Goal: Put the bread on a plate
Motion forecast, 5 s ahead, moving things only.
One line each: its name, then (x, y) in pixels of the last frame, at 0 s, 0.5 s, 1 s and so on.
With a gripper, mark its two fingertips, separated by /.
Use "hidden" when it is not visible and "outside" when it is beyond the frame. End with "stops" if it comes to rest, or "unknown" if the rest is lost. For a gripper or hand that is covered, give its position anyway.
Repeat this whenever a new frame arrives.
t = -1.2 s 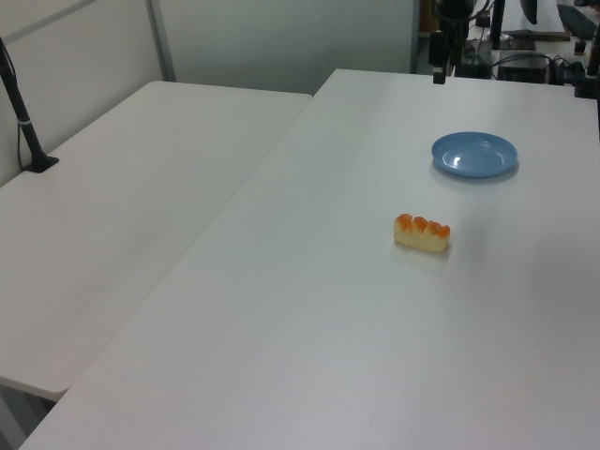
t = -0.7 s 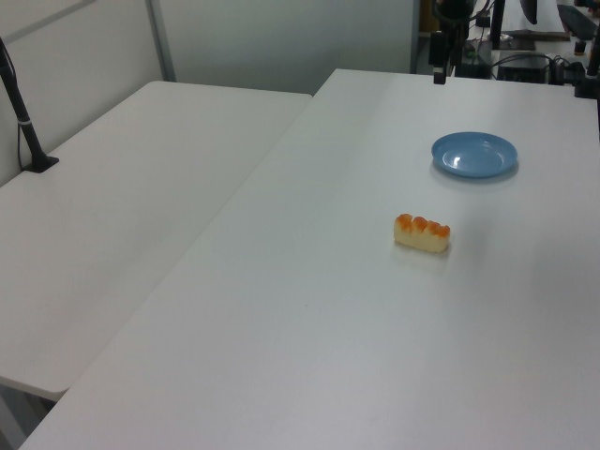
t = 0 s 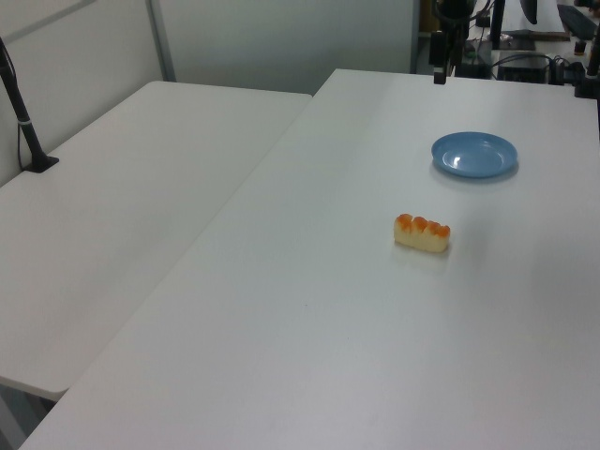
bread loaf with orange top: (422, 233) (422, 233) (422, 233) (422, 233) (422, 233) (422, 233) (423, 231) (419, 211) (434, 148) (454, 99) (463, 102)
gripper: (455, 68)/(441, 85) (450, 98)/(439, 118) (438, 148)/(427, 171) (428, 188)/(417, 215) (430, 217)/(419, 246) (433, 226)/(425, 252) (431, 238)/(428, 245) (426, 224)/(424, 229) (441, 150)/(439, 155) (466, 101)/(464, 105) (467, 109)/(465, 113)

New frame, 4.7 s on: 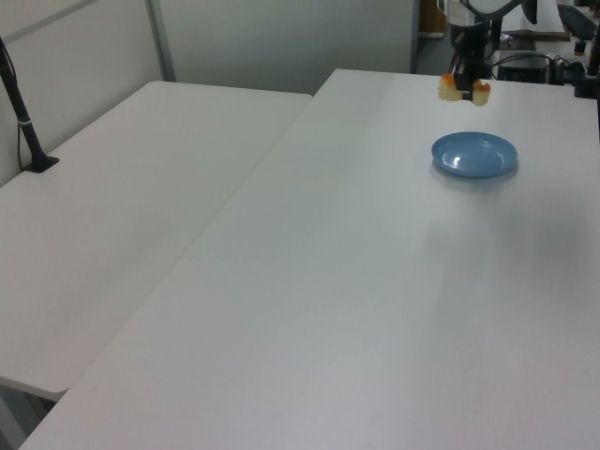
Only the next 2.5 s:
bread loaf with orange top: (464, 90) (462, 112) (461, 138) (461, 153) stops
gripper: (470, 99)/(468, 102) (468, 119)/(465, 123) (471, 134)/(464, 146) (473, 126)/(462, 147) (467, 86)/(453, 107) (458, 63)/(446, 83)

